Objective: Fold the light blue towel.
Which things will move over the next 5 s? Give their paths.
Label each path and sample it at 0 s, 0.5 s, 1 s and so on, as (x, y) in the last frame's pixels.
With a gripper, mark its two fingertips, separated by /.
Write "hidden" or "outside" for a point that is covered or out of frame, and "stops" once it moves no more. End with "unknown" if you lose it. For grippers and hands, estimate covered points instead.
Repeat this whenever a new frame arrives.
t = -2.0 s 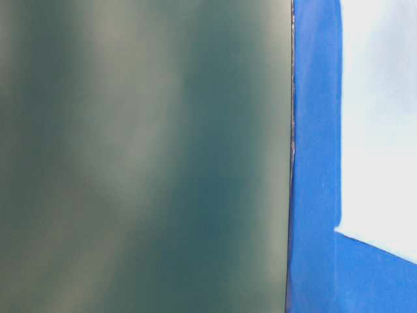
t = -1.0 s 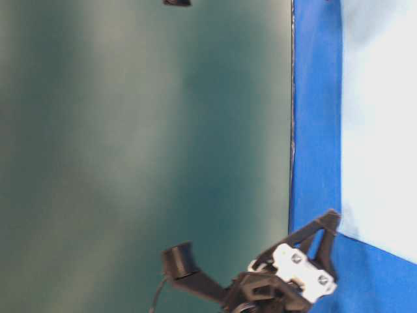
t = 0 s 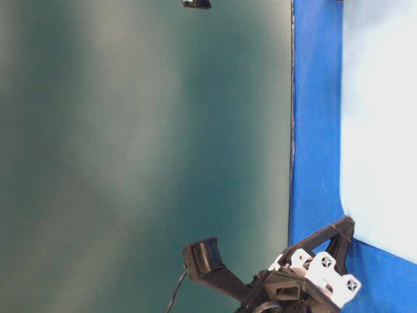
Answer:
light blue towel: (381, 123) (366, 124) (383, 124) (402, 133) (409, 138) (410, 138) (410, 138) (410, 138) (410, 138) (403, 139) (371, 140)
left gripper: (347, 218)/(352, 222) (308, 222)/(313, 226) (348, 236)/(354, 241) (405, 271)/(406, 276) (416, 282)/(416, 287) (416, 269)/(416, 292) (396, 255)/(416, 287) (396, 239)/(416, 256) (405, 236)/(416, 248) (397, 240)/(404, 246) (341, 245)/(347, 251)

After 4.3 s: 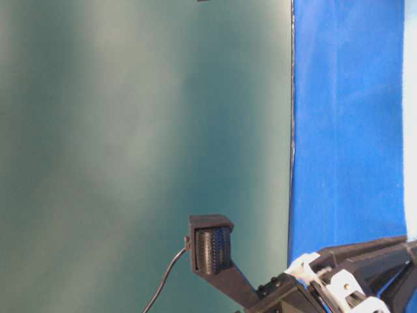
light blue towel: (410, 138) (393, 140) (336, 141) (302, 142) (298, 130) (304, 106) (314, 64) (299, 14) (323, 11) (372, 44) (378, 80)
left gripper: (408, 239)/(416, 244) (380, 243)/(386, 249) (279, 249)/(284, 255) (219, 250)/(225, 257) (224, 210)/(231, 218) (234, 122)/(243, 131) (235, 41)/(246, 46) (231, 0)/(243, 0) outside (381, 29)/(392, 32) (404, 76)/(416, 83)
right gripper: outside outside outside outside outside (196, 73)/(201, 69) (200, 91)/(205, 87) (205, 61)/(210, 57) outside (264, 107)/(269, 103) (278, 130)/(283, 127)

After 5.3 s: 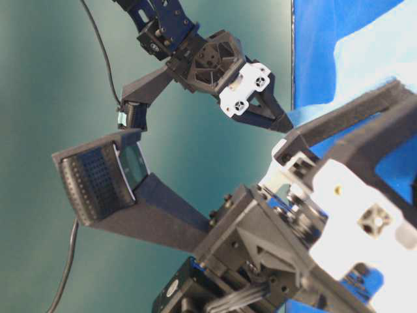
light blue towel: (379, 90) (379, 94) (379, 98) (379, 98) (379, 98) (379, 98) (379, 98) (377, 98) (368, 92) (355, 91) (347, 87)
left gripper: (399, 86)/(416, 95) (297, 165)/(307, 186) (195, 243)/(197, 277) (183, 272)/(190, 278) (203, 239)/(214, 247) (293, 163)/(298, 166) (337, 149)/(343, 153) (335, 149)/(340, 153) (319, 142)/(324, 146) (293, 142)/(298, 146) (283, 149)/(289, 154)
right gripper: (287, 131)/(293, 128) (247, 89)/(252, 86) (206, 46)/(212, 44) outside outside (279, 44)/(284, 42) (341, 62)/(345, 58) (335, 65)/(340, 61) (314, 54)/(318, 51) (289, 49)/(294, 45) (285, 31)/(290, 27)

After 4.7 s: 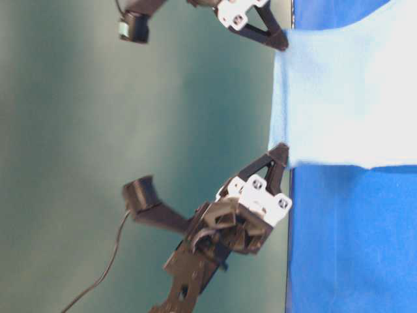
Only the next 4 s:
light blue towel: (351, 93) (344, 82) (371, 84) (393, 85) stops
left gripper: (281, 145)/(287, 149) (284, 153)/(291, 158) (358, 151)/(361, 157) (412, 150)/(416, 157) (387, 154)/(413, 162) (333, 173)/(369, 187) (241, 217)/(258, 245) outside outside
right gripper: (282, 50)/(287, 46) (287, 18)/(293, 14) outside outside outside outside outside outside outside

